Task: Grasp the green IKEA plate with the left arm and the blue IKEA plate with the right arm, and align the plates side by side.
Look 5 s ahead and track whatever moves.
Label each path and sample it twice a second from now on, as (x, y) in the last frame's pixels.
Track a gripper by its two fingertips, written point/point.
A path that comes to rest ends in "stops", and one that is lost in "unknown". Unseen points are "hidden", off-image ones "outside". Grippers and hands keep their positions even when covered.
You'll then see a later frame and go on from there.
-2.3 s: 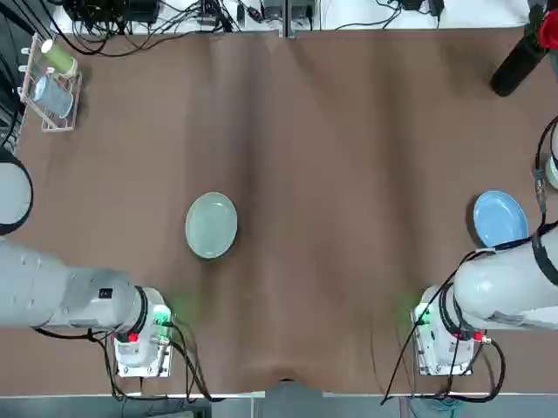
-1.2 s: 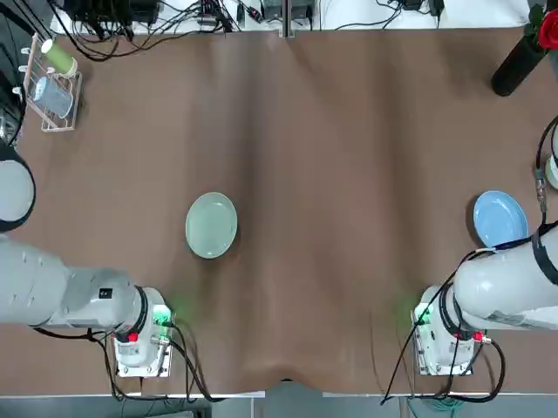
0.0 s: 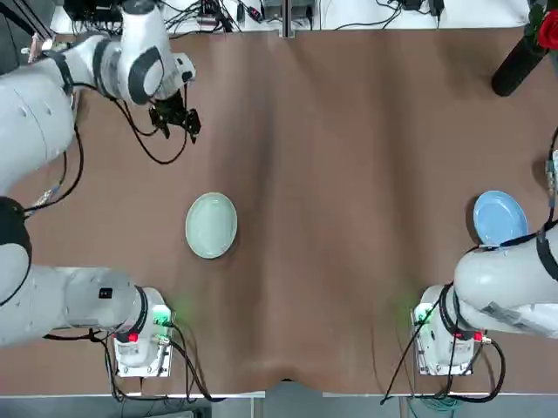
green plate: (211, 226) (211, 226) (211, 226) (211, 226) (211, 226) (211, 226) (211, 226) (211, 226) (213, 223) (219, 219) (223, 212)
blue plate: (500, 220) (500, 220) (500, 220) (500, 220) (500, 220) (500, 220) (490, 216) (475, 209) (453, 198) (428, 189) (412, 182)
left gripper: (167, 138)/(194, 143) (171, 146)/(197, 151) (185, 170)/(210, 172) (194, 203)/(220, 206) (196, 213)/(221, 217) (197, 224)/(221, 227) (202, 218)/(226, 221) (205, 214)/(228, 216) (207, 208)/(231, 210) (213, 199)/(235, 201) (215, 192)/(238, 192)
right gripper: outside outside (516, 104)/(547, 114) (498, 143)/(524, 154) (484, 171)/(508, 182) (471, 199)/(492, 211) (458, 196)/(479, 206) (442, 190)/(462, 200) (420, 181)/(439, 192) (395, 175)/(414, 187) (379, 166)/(398, 179)

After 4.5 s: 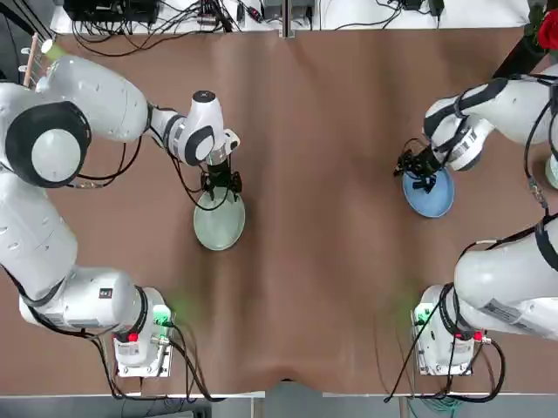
green plate: (219, 219) (223, 212) (227, 202) (229, 195) (232, 186) (235, 181) (238, 175) (240, 167) (241, 160) (241, 156) (240, 153)
blue plate: (428, 189) (412, 182) (392, 175) (377, 167) (357, 158) (334, 151) (323, 148) (314, 147) (306, 145) (300, 145) (299, 145)
left gripper: (213, 199)/(235, 201) (215, 192)/(238, 192) (217, 184)/(240, 183) (219, 177)/(241, 176) (222, 170)/(245, 168) (225, 165)/(248, 162) (228, 160)/(251, 156) (229, 152)/(252, 147) (231, 143)/(254, 138) (233, 138)/(255, 133) (234, 134)/(256, 128)
right gripper: (395, 175)/(414, 187) (379, 166)/(398, 179) (364, 151)/(378, 169) (350, 140)/(364, 161) (331, 134)/(344, 156) (309, 126)/(320, 150) (295, 122)/(304, 147) (285, 118)/(293, 143) (277, 114)/(285, 140) (272, 111)/(279, 137) (271, 104)/(278, 131)

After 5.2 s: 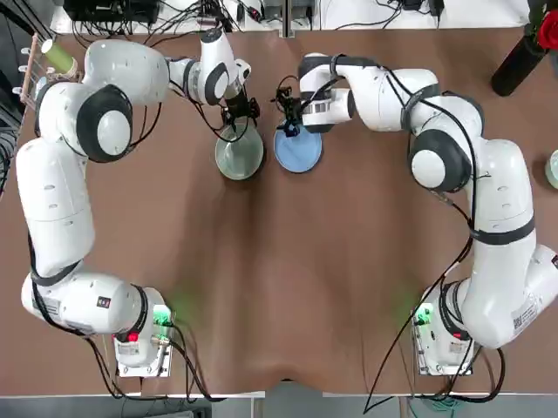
left gripper: (235, 132)/(256, 126) (236, 128)/(257, 122) (238, 127)/(259, 120) (238, 127)/(260, 121) (239, 128)/(260, 123) (239, 132)/(260, 127) (238, 137)/(260, 134) (235, 143)/(258, 138) (235, 152)/(259, 149) stops
right gripper: (271, 101)/(278, 128) (282, 80)/(289, 107) (300, 78)/(311, 102) (333, 70)/(346, 86) (368, 61)/(385, 67) (409, 47)/(431, 48) (453, 29)/(481, 28) (477, 8)/(510, 11) outside (474, 8)/(509, 8) (468, 6)/(503, 6)

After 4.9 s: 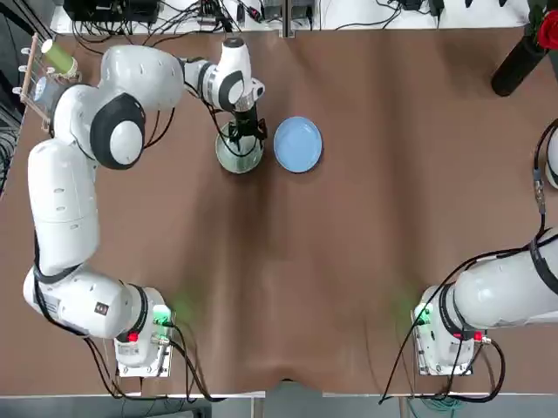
green plate: (240, 146) (242, 145) (243, 145) (244, 144) (244, 144) (245, 143) (246, 143) (247, 142) stops
left gripper: (239, 152)/(262, 148) (242, 149)/(264, 145) (243, 146)/(265, 141) (244, 144)/(265, 138) (244, 142)/(266, 137) (245, 141)/(267, 135) (245, 140)/(267, 134) (246, 139)/(267, 134) (248, 139)/(269, 135) stops

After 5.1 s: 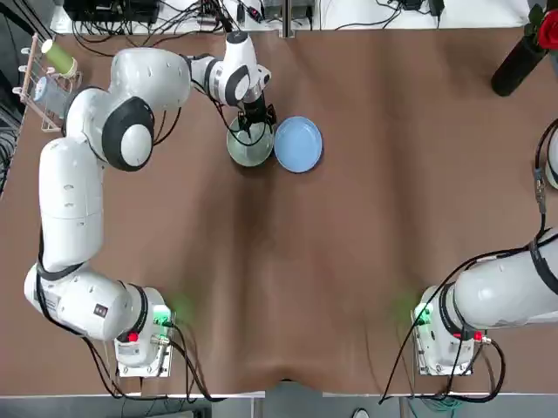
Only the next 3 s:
left gripper: (250, 138)/(272, 132) (250, 134)/(272, 129) (224, 87)/(249, 79) (203, 49)/(230, 39) outside outside outside

